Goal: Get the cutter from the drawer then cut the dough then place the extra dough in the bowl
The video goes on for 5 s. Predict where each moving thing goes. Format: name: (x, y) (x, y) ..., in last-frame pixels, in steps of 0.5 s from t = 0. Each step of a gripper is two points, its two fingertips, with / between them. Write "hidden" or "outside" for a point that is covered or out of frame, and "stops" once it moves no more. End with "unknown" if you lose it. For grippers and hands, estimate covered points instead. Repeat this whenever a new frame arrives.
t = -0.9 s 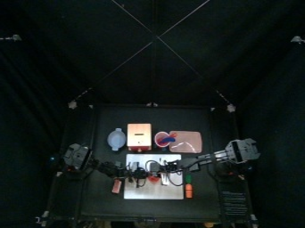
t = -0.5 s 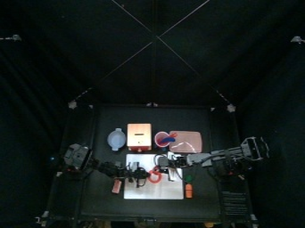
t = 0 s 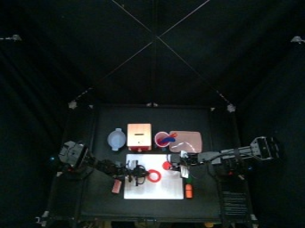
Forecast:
red dough ring: (153, 176) (152, 175) (152, 175) (152, 175) (152, 175) (152, 175) (151, 175) (151, 175) (151, 175) (144, 166) (132, 150)
left gripper: (150, 175)/(150, 173) (149, 173)/(149, 171) (148, 173)/(148, 171) (148, 172)/(148, 170) (148, 172)/(148, 170) (148, 174)/(147, 171) (147, 176)/(146, 172) (146, 176)/(145, 173) (146, 177)/(145, 173) (140, 167)/(139, 164) (130, 150)/(129, 147)
right gripper: (168, 168)/(168, 165) (167, 167)/(168, 164) (167, 166)/(167, 163) (167, 165)/(167, 162) (167, 165)/(167, 162) (165, 168)/(166, 160) (163, 170)/(165, 159) (162, 171)/(165, 159) (161, 171)/(164, 159) (160, 170)/(163, 158) (159, 169)/(162, 158)

